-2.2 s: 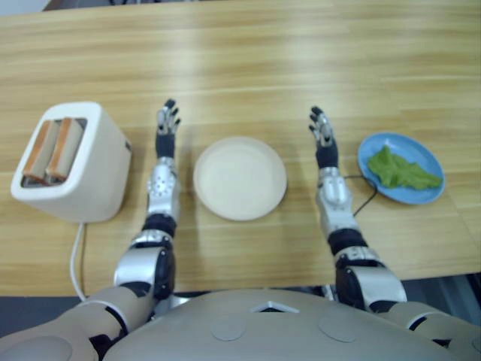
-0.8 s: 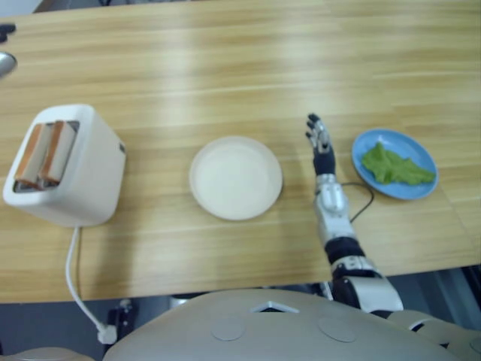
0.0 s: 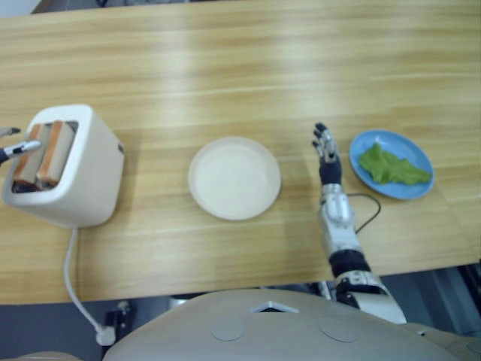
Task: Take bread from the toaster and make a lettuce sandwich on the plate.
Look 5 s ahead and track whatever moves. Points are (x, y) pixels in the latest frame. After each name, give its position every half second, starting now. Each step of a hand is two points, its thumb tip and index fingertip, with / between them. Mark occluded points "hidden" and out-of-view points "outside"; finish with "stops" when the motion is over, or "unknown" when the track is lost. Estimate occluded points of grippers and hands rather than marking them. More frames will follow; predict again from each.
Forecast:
slice of bread: (35, 156) (35, 156) (35, 156) (35, 156) (35, 156) (33, 156) (29, 153) (23, 110) (54, 54) (165, 90) (234, 159)
left robot hand: (40, 144)/(20, 130) (43, 153)/(20, 139) (46, 157)/(19, 138) (46, 157)/(17, 132) (44, 158)/(15, 132) (39, 164)/(15, 142) (31, 158)/(17, 139) (35, 149)/(22, 133) outside (136, 77)/(130, 67) (222, 146)/(217, 137)
right robot hand: (327, 138)/(319, 125) (327, 140)/(319, 126) (328, 142)/(320, 128) (329, 144)/(320, 131) (327, 147)/(318, 134) (326, 148)/(317, 136) (326, 149)/(317, 137) (325, 150)/(316, 138) stops

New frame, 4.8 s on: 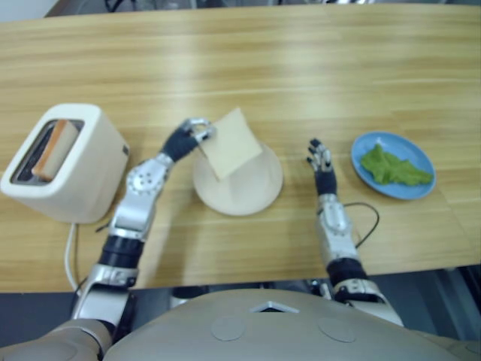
slice of bread: (228, 144) (243, 181) (245, 177) stops
green lettuce leaf: (394, 167) (394, 167) (394, 167) (398, 170) (399, 170) (396, 167) (394, 166) (395, 166) (396, 168) (394, 157) (353, 140)
blue plate: (395, 165) (395, 165) (395, 165) (400, 169) (401, 168) (397, 165) (395, 163) (397, 162) (402, 168) stops
left robot hand: (214, 131)/(209, 123) (234, 169)/(228, 159) (235, 158)/(227, 121) (215, 145)/(212, 111) (203, 140)/(209, 111) (205, 144)/(214, 114) (206, 147)/(214, 118) (207, 149)/(214, 120) (207, 150)/(214, 122) (207, 150)/(213, 123) (196, 143)/(202, 117)
right robot hand: (324, 152)/(315, 141) (325, 153)/(316, 141) (324, 152)/(315, 139) (365, 130)/(377, 86) (385, 142)/(406, 93) (378, 167)/(398, 131) (378, 177)/(398, 145) (387, 180)/(399, 159) (398, 177)/(402, 164) (404, 158)/(400, 145) (366, 139)/(359, 123)

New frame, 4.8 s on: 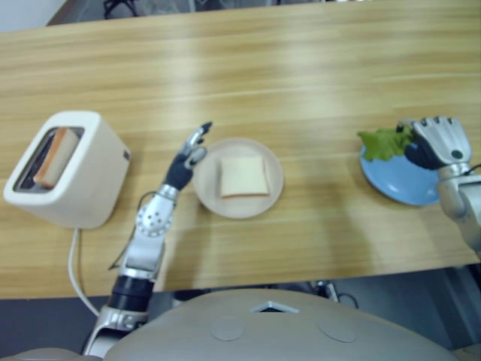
slice of bread: (245, 176) (245, 176) (245, 176) (245, 177) (243, 176) (238, 180) stops
slice of bread: (57, 157) (57, 157) (57, 157) (57, 157) (57, 157) (57, 157) (57, 157) (58, 156) (58, 154) (58, 147) (56, 137)
green lettuce leaf: (393, 144) (293, 133) (271, 151) (248, 169) (247, 168) (242, 174) (238, 174) (236, 171) (235, 169) stops
left robot hand: (205, 150)/(211, 123) (183, 134)/(189, 110) (185, 135)/(190, 111) (186, 135)/(192, 113) (187, 136)/(192, 114) (190, 139)/(195, 116) (192, 140)/(196, 116) (145, 135)/(138, 106) (99, 131)/(79, 97) (75, 126)/(53, 93) (66, 120)/(48, 92)
right robot hand: (405, 144)/(399, 128) (307, 133)/(298, 115) (281, 150)/(274, 135) (256, 167)/(250, 156) (259, 168)/(252, 159) (254, 172)/(247, 164) (247, 199)/(247, 160) (274, 186)/(278, 149) (301, 173)/(310, 137) (312, 168)/(323, 133) (312, 169)/(323, 134)

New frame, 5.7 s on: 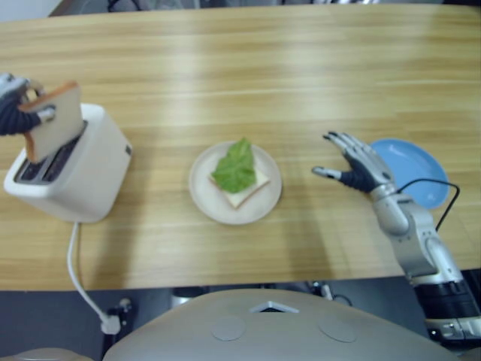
slice of bread: (238, 180) (238, 180) (238, 180) (238, 180) (238, 180) (238, 180) (237, 179) (235, 178) (228, 178) (223, 184) (224, 187)
slice of bread: (53, 122) (131, 125) (209, 128) (239, 164) (236, 167) (241, 174) (240, 177) (237, 174) (229, 176) (223, 181) (224, 185)
green lettuce leaf: (234, 168) (234, 168) (234, 168) (234, 168) (234, 168) (236, 167) (235, 165) (232, 163) (225, 163) (219, 167) (219, 171)
beige plate: (235, 182) (235, 182) (235, 182) (235, 182) (235, 182) (234, 181) (232, 180) (229, 178) (223, 179) (216, 184) (216, 187)
left robot hand: (54, 112)/(41, 92) (125, 114)/(114, 98) (196, 117)/(188, 105) (227, 149)/(222, 141) (224, 153)/(219, 144) (228, 162)/(222, 153) (227, 166)/(220, 156) (226, 164)/(218, 154) (225, 165)/(214, 152) (224, 164)/(209, 139) (218, 153)/(206, 113)
right robot hand: (313, 170)/(323, 136) (314, 169)/(326, 136) (315, 167)/(329, 137) (317, 168)/(331, 140) (310, 171)/(322, 141) (249, 198)/(244, 155) (230, 223)/(219, 176) (239, 219)/(232, 176) (230, 213)/(222, 175) (224, 222)/(213, 179) (224, 225)/(211, 174)

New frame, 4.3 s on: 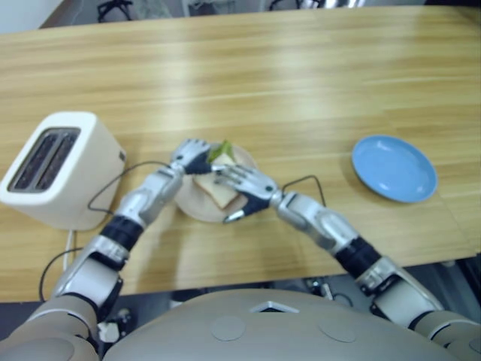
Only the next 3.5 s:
slice of bread: (222, 182) (223, 186) (224, 189) (224, 189) (225, 188) (225, 187) (228, 151) (233, 140)
slice of bread: (222, 180) (223, 184) (224, 187) (224, 186) (225, 186) (225, 185) (228, 149) (233, 138)
green lettuce leaf: (219, 165) (219, 169) (219, 172) (219, 172) (220, 171) (220, 171) (223, 138) (229, 127)
beige plate: (216, 183) (216, 186) (216, 189) (216, 188) (216, 187) (216, 186) (222, 148) (228, 136)
blue plate: (395, 168) (399, 171) (403, 172) (403, 172) (403, 172) (403, 172) (400, 170) (408, 174)
left robot hand: (227, 168)/(210, 149) (221, 158)/(208, 123) (212, 150)/(204, 105) (196, 163)/(195, 127) (180, 203)/(183, 186) (165, 242)/(172, 244) (194, 188)/(200, 189) (205, 156)/(215, 149)
right robot hand: (224, 221)/(214, 180) (224, 224)/(212, 176) (227, 223)/(214, 167) (240, 213)/(231, 155) (245, 220)/(238, 195) (250, 228)/(245, 235) (250, 187)/(245, 190) (254, 172)/(252, 146)

